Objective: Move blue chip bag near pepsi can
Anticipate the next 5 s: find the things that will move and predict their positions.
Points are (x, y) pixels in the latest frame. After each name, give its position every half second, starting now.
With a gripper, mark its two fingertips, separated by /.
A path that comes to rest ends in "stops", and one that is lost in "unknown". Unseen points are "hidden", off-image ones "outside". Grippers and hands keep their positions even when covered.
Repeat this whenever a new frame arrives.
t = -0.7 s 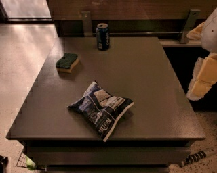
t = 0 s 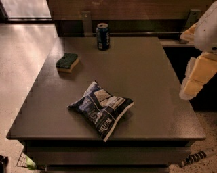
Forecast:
blue chip bag: (101, 109) (101, 109) (101, 109) (101, 109) (102, 103) (102, 97) (101, 96) (101, 95) (102, 94) (117, 72) (134, 45)
robot gripper: (185, 97)/(181, 36) (150, 102)/(153, 46) (114, 111)/(123, 60) (85, 120)/(100, 75) (90, 118)/(103, 83) (98, 113)/(108, 89) (101, 109)/(107, 95) (103, 105)/(106, 98) (104, 103)/(107, 97) (118, 80)/(120, 74) (134, 53)/(136, 48)

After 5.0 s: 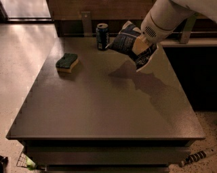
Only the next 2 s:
blue chip bag: (134, 45) (142, 28) (142, 24) (140, 24) (137, 25)
robot gripper: (134, 53)/(136, 48) (142, 37)/(142, 32) (142, 31)/(143, 26) (139, 31)/(139, 27) (136, 31)/(136, 27)

